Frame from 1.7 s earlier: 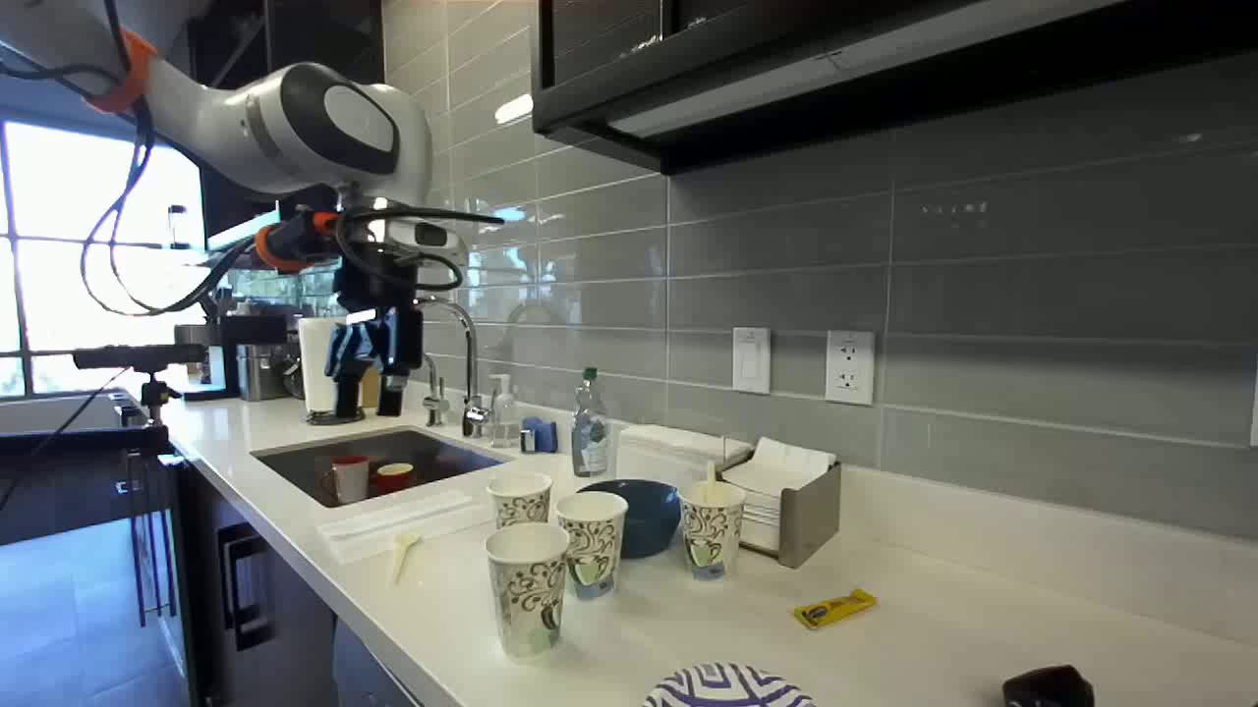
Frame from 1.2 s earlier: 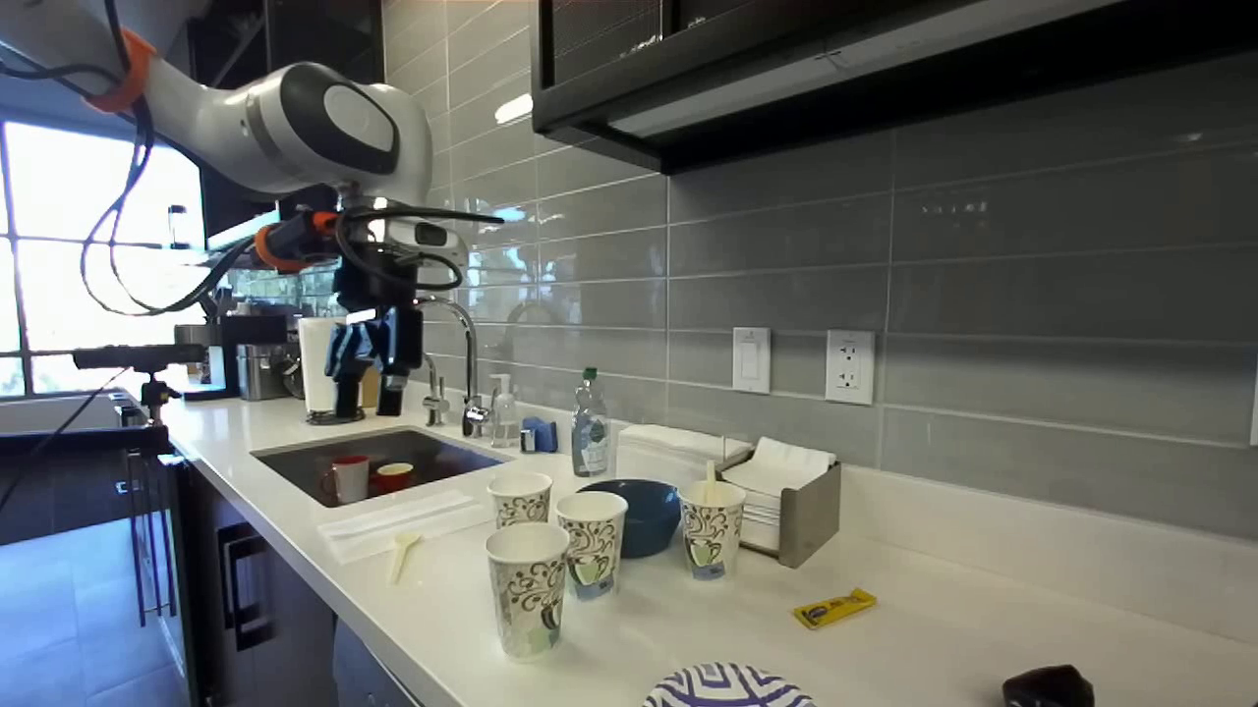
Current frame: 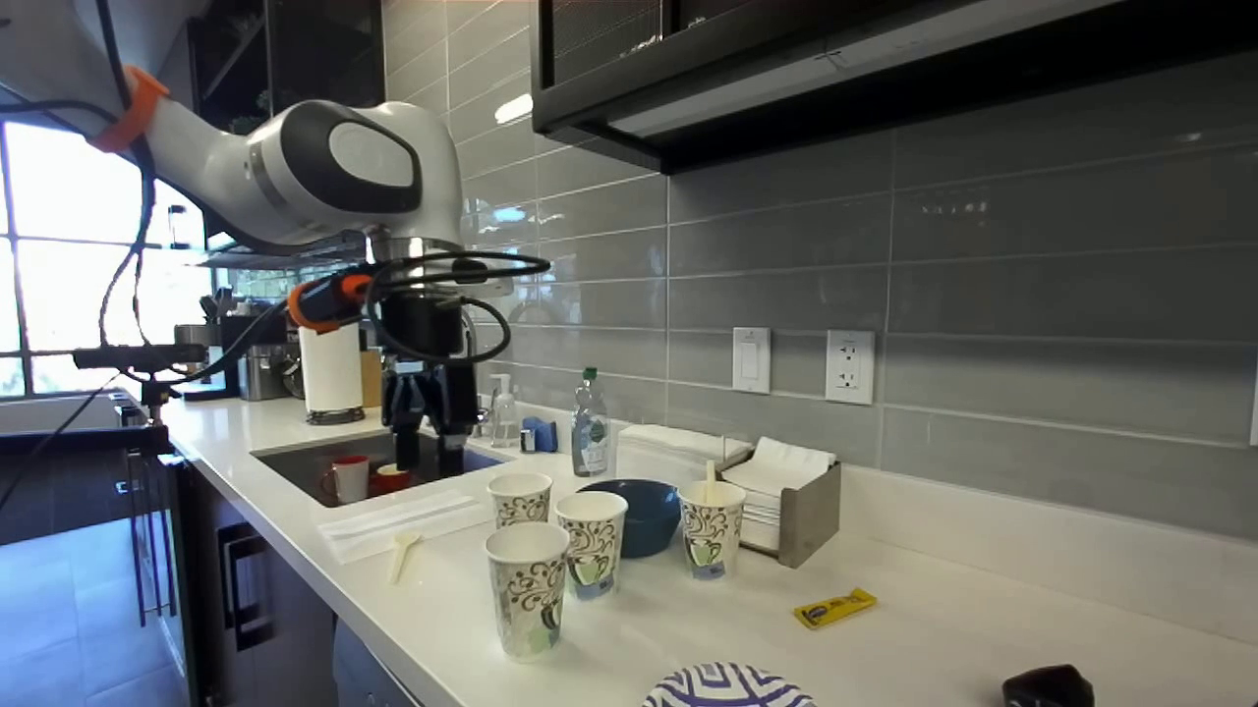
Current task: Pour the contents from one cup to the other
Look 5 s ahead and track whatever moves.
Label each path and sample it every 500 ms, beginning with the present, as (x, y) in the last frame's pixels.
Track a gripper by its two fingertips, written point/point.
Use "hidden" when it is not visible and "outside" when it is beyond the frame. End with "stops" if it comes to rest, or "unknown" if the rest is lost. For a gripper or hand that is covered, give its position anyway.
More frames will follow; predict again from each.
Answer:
patterned paper cup: (529, 589) (529, 589) (529, 589) (529, 589) (529, 589) (538, 595) (550, 576) (552, 520) (548, 469) (562, 447) (578, 421)
gripper: (452, 473)/(413, 468) (486, 494)/(448, 483) (531, 534)/(491, 519) (571, 550)/(525, 531) (583, 572)/(545, 555) (570, 588)/(558, 582) (574, 552)/(572, 551) (566, 469)/(564, 469) (563, 430)/(561, 430) (581, 395)/(579, 396) (593, 374)/(591, 375)

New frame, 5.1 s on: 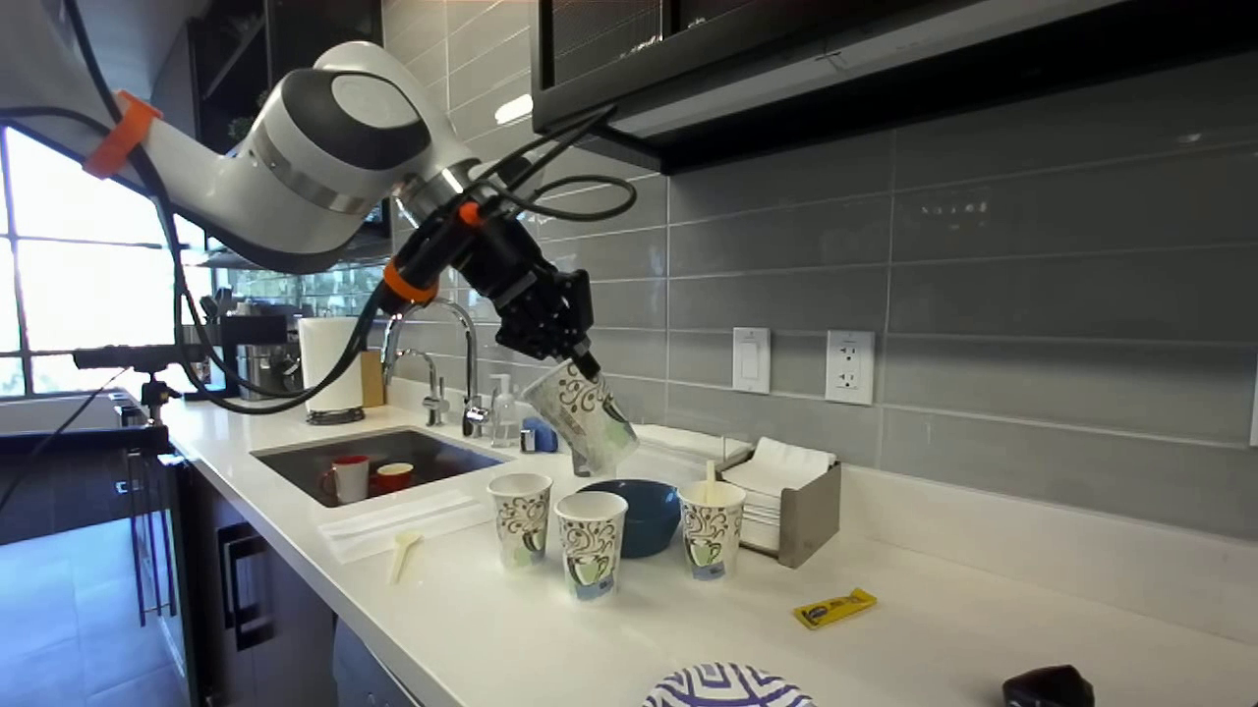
patterned paper cup: (582, 414) (573, 426) (566, 420) (572, 431) (550, 440) (556, 432) (559, 429) (572, 437) (589, 448) (599, 455) (605, 455)
gripper: (594, 373)/(592, 374) (584, 385)/(582, 386) (581, 380)/(578, 382) (587, 391)/(585, 392) (566, 398)/(564, 400) (563, 380)/(561, 382) (566, 382)/(565, 384) (581, 394)/(580, 396) (593, 405)/(592, 407) (600, 413)/(599, 415) (603, 413)/(602, 416)

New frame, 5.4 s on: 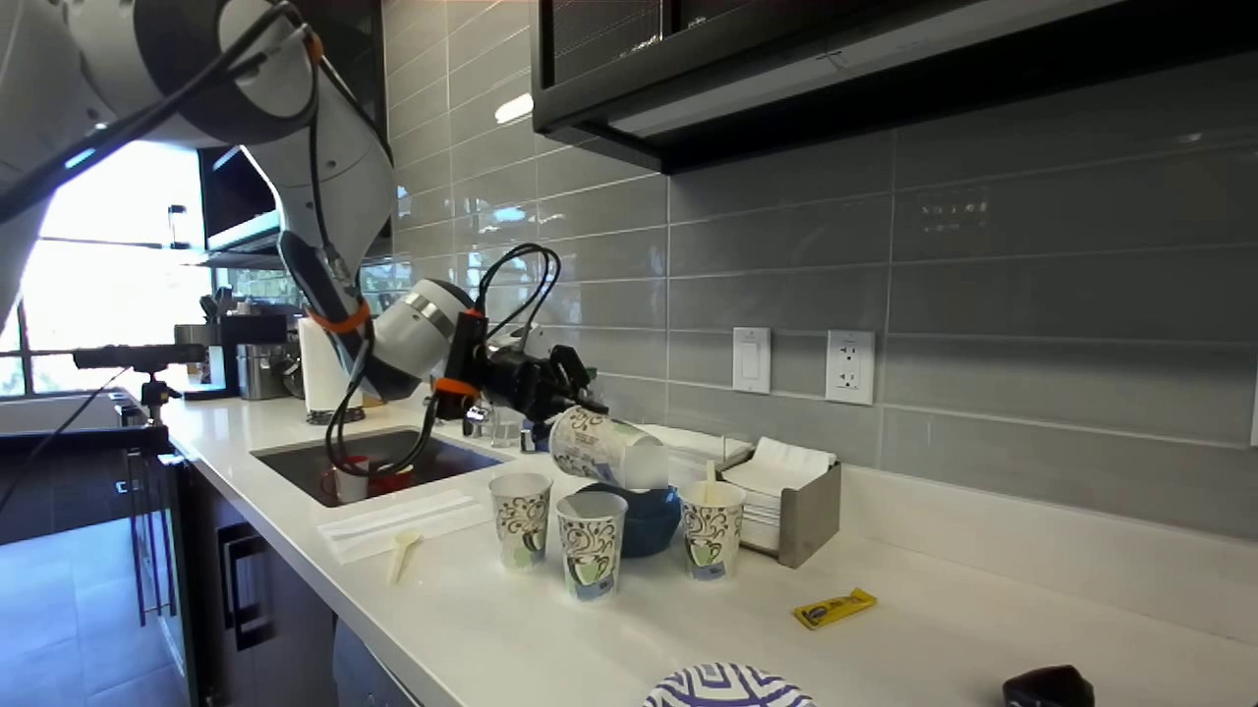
patterned paper cup: (607, 450) (609, 447) (611, 441) (614, 438) (616, 438) (619, 436) (613, 425) (598, 411) (574, 403) (566, 405) (557, 410)
gripper: (602, 410)/(601, 413) (603, 408)/(603, 411) (604, 402)/(604, 405) (606, 400)/(605, 403) (608, 402)/(608, 404) (611, 400)/(611, 402) (612, 394)/(612, 397) (587, 377)/(587, 379) (557, 371)/(557, 374) (557, 372)/(556, 374) (548, 380)/(548, 382)

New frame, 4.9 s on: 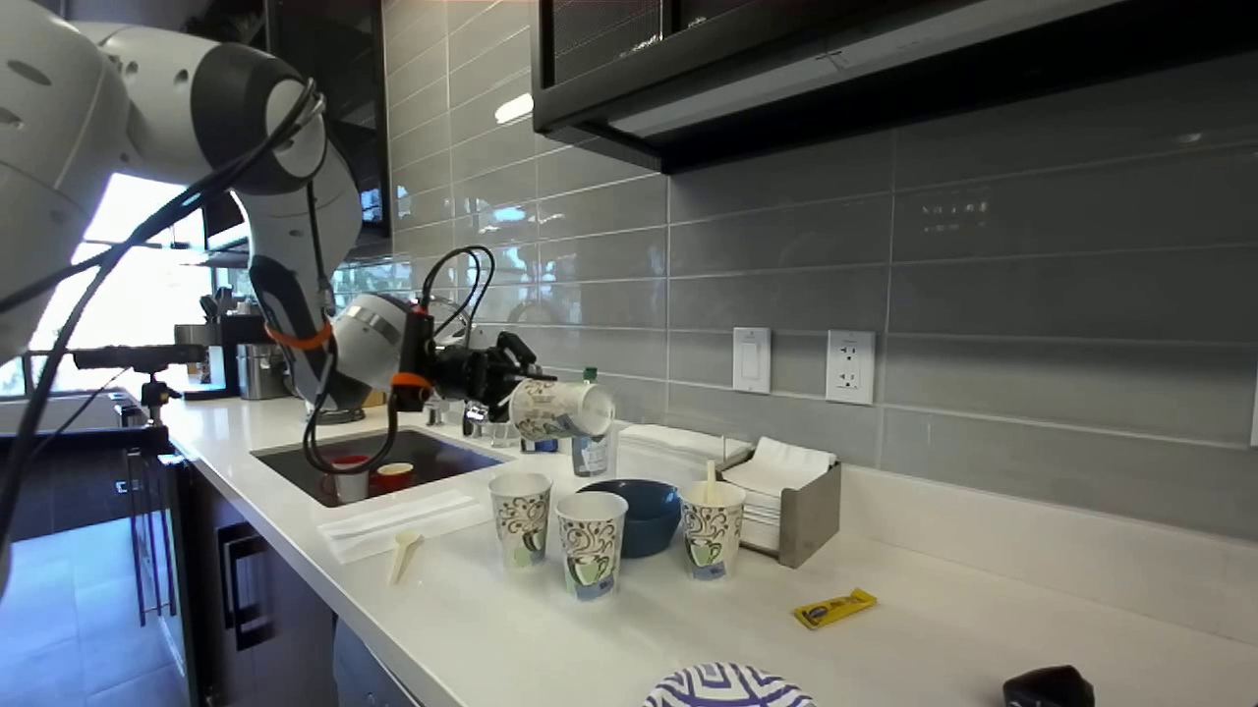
patterned paper cup: (560, 410) (549, 410) (545, 416) (537, 416) (533, 408) (531, 400) (529, 391) (526, 381) (509, 379) (485, 396) (461, 424)
gripper: (552, 379)/(551, 381) (541, 381)/(541, 383) (541, 389)/(540, 391) (536, 389)/(535, 392) (530, 387)/(530, 389) (529, 373)/(529, 375) (528, 371)/(527, 373) (529, 359)/(529, 361) (508, 347)/(507, 349) (505, 350)/(505, 353) (466, 380)/(465, 382)

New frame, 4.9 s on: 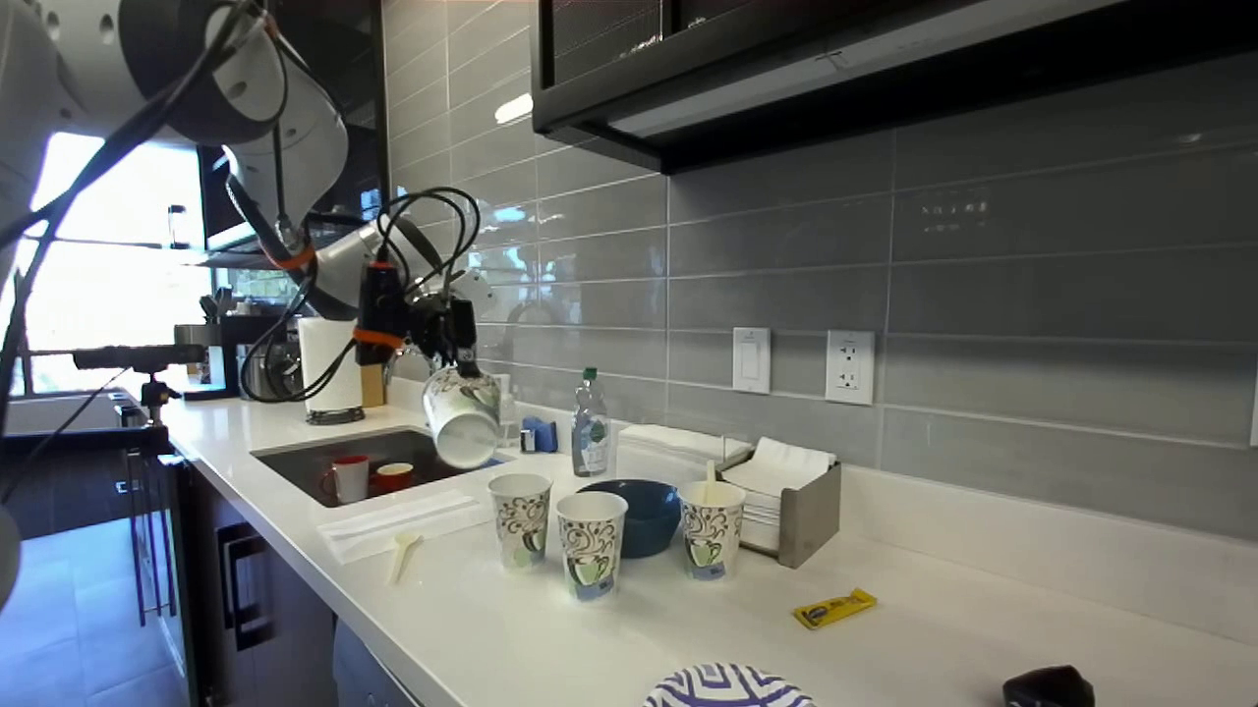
patterned paper cup: (464, 416) (444, 472) (437, 488) (413, 525) (391, 554) (404, 557) (417, 559) (421, 569) (424, 577) (449, 557) (467, 547)
gripper: (471, 374)/(471, 377) (450, 428)/(450, 430) (445, 438)/(445, 440) (416, 483)/(417, 485) (383, 511)/(384, 512) (390, 520)/(392, 521) (407, 524)/(409, 524) (395, 549)/(398, 548) (406, 547)/(409, 546) (436, 527)/(438, 525) (450, 530)/(452, 529)

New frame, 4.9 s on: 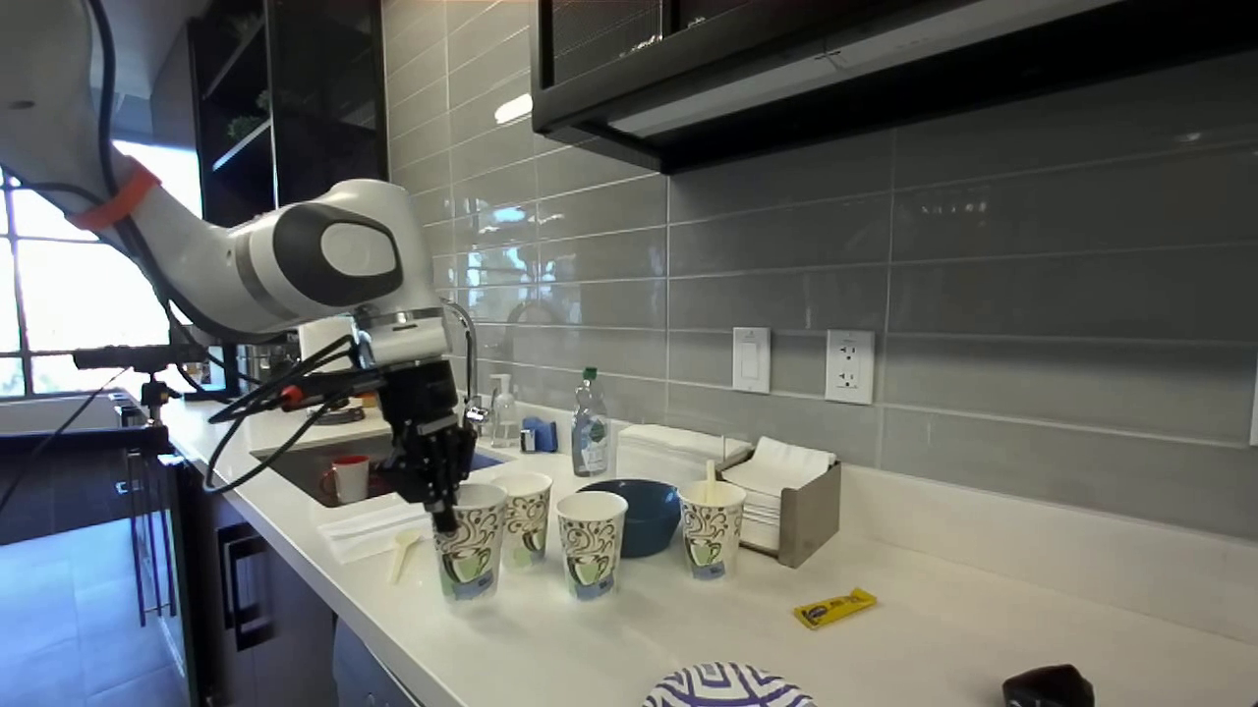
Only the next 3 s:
patterned paper cup: (468, 542) (465, 560) (460, 572) stops
gripper: (450, 527)/(451, 526) (450, 541)/(452, 540) (443, 557)/(454, 549) (414, 548)/(455, 525) (349, 503)/(419, 484) (382, 417)/(422, 409) (429, 390)/(431, 388)

